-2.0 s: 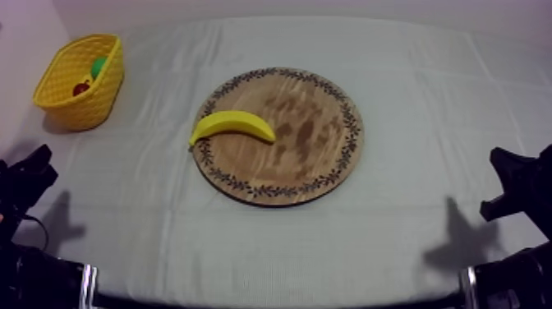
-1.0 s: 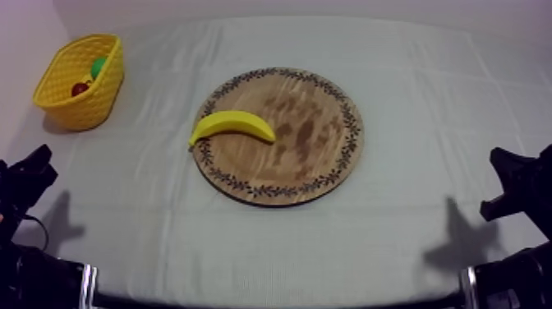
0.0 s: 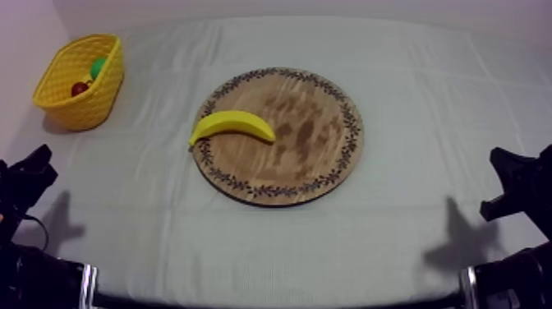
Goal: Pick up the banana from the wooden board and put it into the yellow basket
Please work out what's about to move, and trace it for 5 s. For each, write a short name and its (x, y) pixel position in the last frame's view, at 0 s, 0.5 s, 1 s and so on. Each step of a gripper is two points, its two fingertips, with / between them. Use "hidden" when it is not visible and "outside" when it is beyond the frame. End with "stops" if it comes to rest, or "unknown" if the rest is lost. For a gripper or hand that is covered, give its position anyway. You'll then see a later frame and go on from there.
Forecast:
robot's left gripper: (46, 151)/(46, 151) (46, 151)/(46, 151) (45, 151)/(45, 151) (42, 151)/(42, 151) (29, 103)/(29, 103) (53, 20)/(53, 20) (128, 1)/(128, 1) (175, 43)/(176, 44) (200, 67)/(209, 86) (203, 70)/(221, 107) (211, 92)/(226, 127)

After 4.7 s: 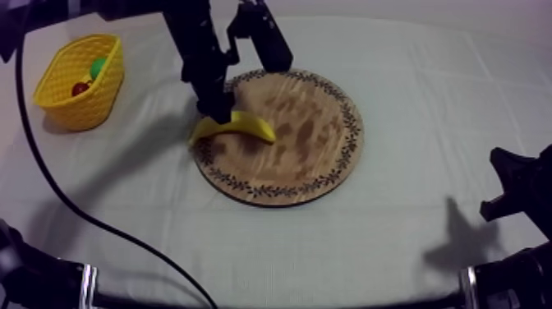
yellow banana: (233, 125) (234, 125) (236, 124) (196, 83) (129, 15) (65, 16) (72, 53) (80, 89) stops
green round fruit: (101, 69) (101, 69) (101, 69) (101, 69) (101, 69) (101, 69) (91, 73) (82, 78) (89, 73) (94, 70) (94, 70)
robot's left gripper: (206, 80)/(222, 117) (216, 100)/(231, 133) (227, 119)/(233, 131) (204, 88)/(213, 99) (120, 12)/(133, 18) (56, 14)/(69, 16) (30, 23)/(57, 23) (5, 15)/(26, 12) (2, 29)/(5, 29) (25, 88)/(26, 88) (58, 152)/(58, 152)

